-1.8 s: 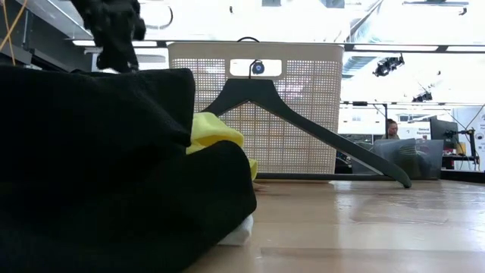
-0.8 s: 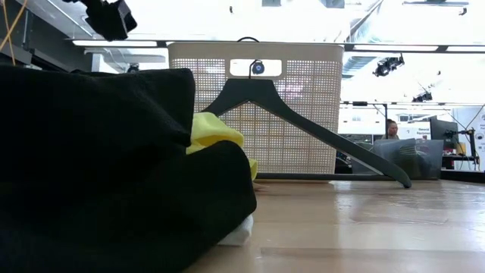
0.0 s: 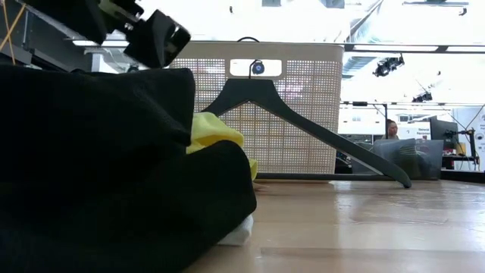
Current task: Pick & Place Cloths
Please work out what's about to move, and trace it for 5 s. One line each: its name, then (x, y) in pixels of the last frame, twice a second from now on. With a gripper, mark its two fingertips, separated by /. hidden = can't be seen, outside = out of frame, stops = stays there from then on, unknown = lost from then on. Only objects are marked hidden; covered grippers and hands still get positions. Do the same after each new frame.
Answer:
black sock: (114, 167) (114, 167) (114, 168) (114, 167) (114, 162) (150, 122) (185, 83) (221, 44) (209, 42) (197, 41) (185, 39)
robot's left gripper: (163, 42)/(110, 9) (186, 64)/(150, 27) (169, 81)/(140, 36) (168, 80)/(133, 25) (162, 50)/(154, 37) outside outside outside outside stops

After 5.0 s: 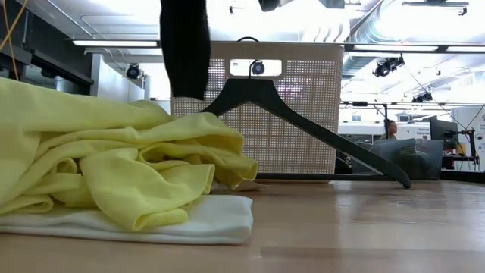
black sock: (185, 39) (184, 39) (228, 24) (311, 14) (351, 29) (376, 80) (380, 106) (384, 132) (389, 158) (389, 161) (388, 162)
robot's right gripper: outside outside outside outside (345, 17)/(346, 17) (370, 63)/(370, 63) (381, 96)/(382, 96) (384, 130)/(384, 130) (395, 157)/(396, 157) (400, 169)/(400, 169) (391, 169)/(406, 167)

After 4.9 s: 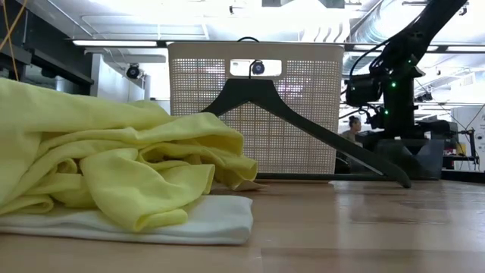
translucent plastic bin: (398, 159) (387, 159) stops
robot's left gripper: outside outside outside (133, 26)/(133, 20) (95, 85)/(102, 79) (71, 126)/(85, 129) (75, 142)/(91, 145) (67, 156)/(80, 160) (74, 159)/(75, 160) (97, 138)/(97, 138) (125, 82)/(126, 82)
robot's right gripper: (395, 170)/(406, 168) (372, 160)/(396, 159) (367, 135)/(392, 134) (355, 110)/(378, 110) (347, 101)/(368, 105) (334, 90)/(353, 93) (329, 83)/(346, 89) (327, 78)/(344, 86) (328, 74)/(344, 82) stops

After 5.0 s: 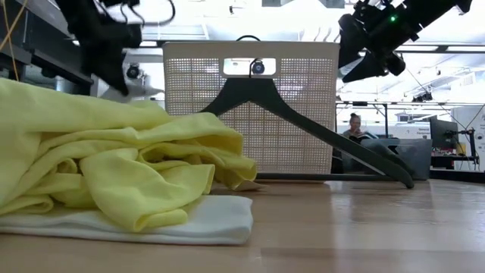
light grey sock: (127, 115) (129, 86) (145, 61) (170, 41) (197, 34) (222, 31) (242, 33) (245, 30) (245, 29) (246, 28) (249, 27)
robot's left gripper: (125, 82)/(126, 82) (140, 46)/(140, 46) (160, 11)/(160, 11) outside outside outside outside outside outside outside outside
robot's right gripper: (326, 71)/(342, 80) (314, 50)/(328, 64) (300, 25)/(310, 44) outside/(279, 13) outside outside outside outside outside outside outside

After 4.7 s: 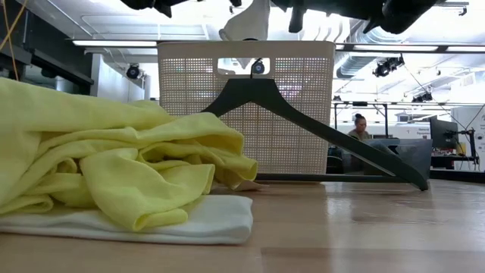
light grey sock: (246, 28) (250, 27) (288, 21) (333, 35) (350, 72) (380, 114) (384, 127) (389, 141) (392, 150) stops
robot's right gripper: outside outside outside (323, 12)/(324, 12) (354, 57)/(354, 57) (368, 88)/(368, 88) (368, 123)/(368, 123) (390, 151)/(391, 151) (401, 160)/(402, 160) (395, 158)/(406, 153) (379, 135)/(395, 134)

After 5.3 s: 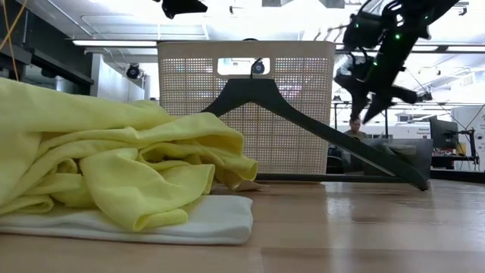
robot's left gripper: outside outside outside outside (206, 1)/outside (206, 1)/outside (189, 9)/outside (138, 45)/(138, 31) (82, 83)/(92, 76) (63, 117)/(76, 106) (47, 131)/(60, 122)
robot's right gripper: (353, 123)/(363, 124) (336, 122)/(337, 122) (360, 148)/(360, 148) (384, 158)/(384, 158) (384, 168)/(384, 168) (376, 144)/(377, 144) (363, 122)/(373, 122) (349, 85)/(357, 89) (348, 69)/(355, 73) stops

